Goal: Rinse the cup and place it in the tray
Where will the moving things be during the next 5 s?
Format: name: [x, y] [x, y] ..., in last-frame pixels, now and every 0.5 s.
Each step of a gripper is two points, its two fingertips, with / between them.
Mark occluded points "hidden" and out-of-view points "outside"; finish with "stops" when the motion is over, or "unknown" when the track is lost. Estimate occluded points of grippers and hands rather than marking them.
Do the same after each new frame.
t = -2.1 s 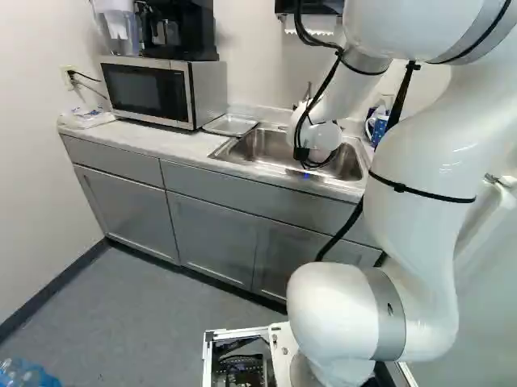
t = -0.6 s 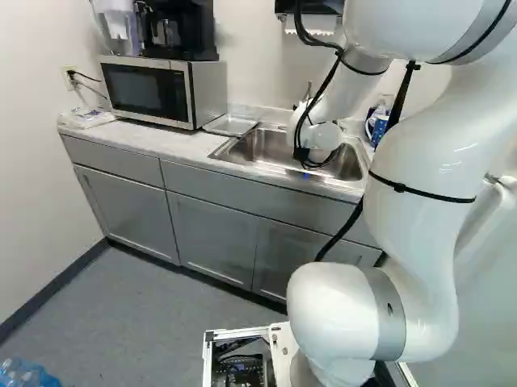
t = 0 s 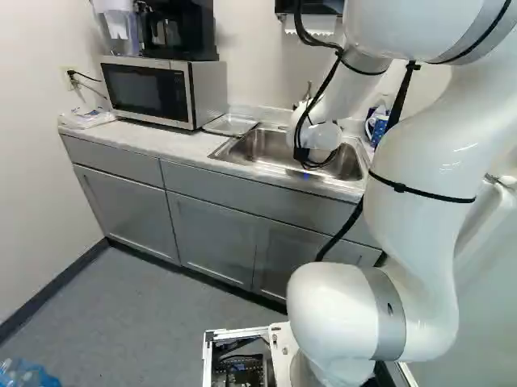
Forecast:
dark plastic cup: [303, 142] [303, 142] [303, 142] [303, 142] [303, 142] [303, 142] [303, 142] [303, 142] [297, 142] [288, 139] [278, 133]
robot gripper: [294, 137]/[313, 139] [294, 137]/[313, 139] [294, 137]/[313, 139] [294, 137]/[313, 139] [294, 137]/[313, 139] [294, 137]/[313, 139] [294, 137]/[313, 139] [294, 137]/[313, 139] [288, 137]/[307, 139] [279, 134]/[298, 137] [269, 129]/[288, 132]

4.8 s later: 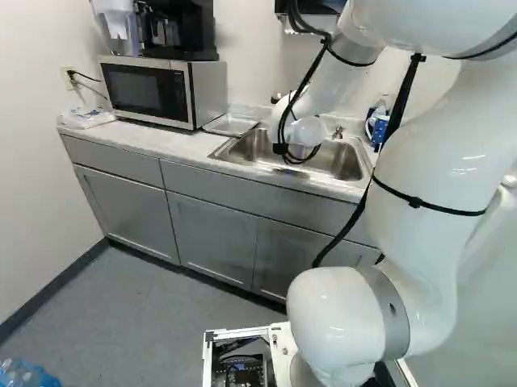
dark plastic cup: [282, 136] [273, 129] [271, 123] [270, 115] [270, 109] [269, 105] [267, 105] [266, 105] [264, 104] [264, 102] [263, 99]
robot gripper: [273, 132]/[292, 135] [264, 125]/[283, 127] [263, 119]/[282, 121] [261, 111]/[279, 114] [261, 105]/[279, 107] [260, 101]/[278, 103] [258, 99]/[276, 103] [259, 97]/[275, 106] [260, 94]/[272, 108] [261, 92]/[269, 108] [263, 90]/[266, 107]

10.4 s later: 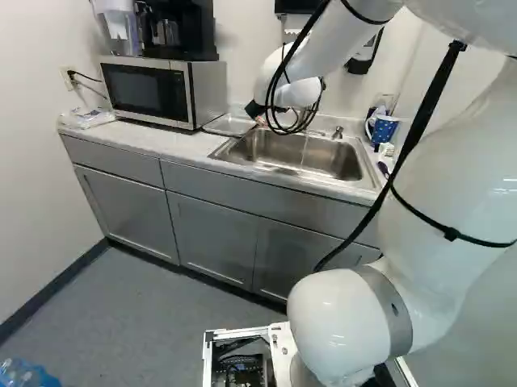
dark plastic cup: [263, 102] [265, 104] [266, 105] [266, 105] [262, 104] [253, 102] [246, 105] [239, 107] [237, 110] stops
robot gripper: [260, 93]/[270, 108] [259, 95]/[273, 107] [258, 98]/[275, 106] [257, 100]/[276, 103] [253, 99]/[272, 101] [244, 98]/[263, 100] [238, 102]/[256, 104] [230, 104]/[249, 106] [228, 107]/[247, 110] [226, 110]/[245, 113] [222, 111]/[249, 114]

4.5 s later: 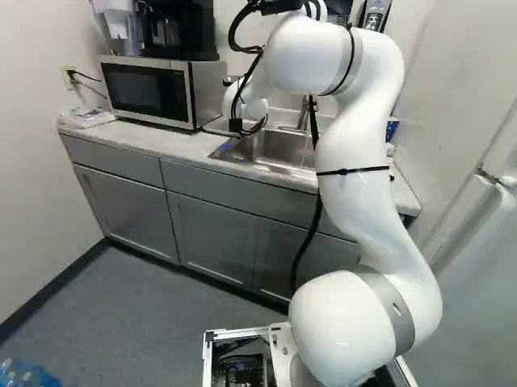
robot gripper: [226, 110]/[245, 113] [222, 111]/[249, 114] [219, 109]/[251, 112] [219, 102]/[251, 105] [219, 94]/[252, 97] [222, 87]/[256, 90] [229, 81]/[263, 85] [237, 77]/[272, 81] [247, 72]/[282, 76] [257, 68]/[293, 72] [269, 66]/[305, 70]

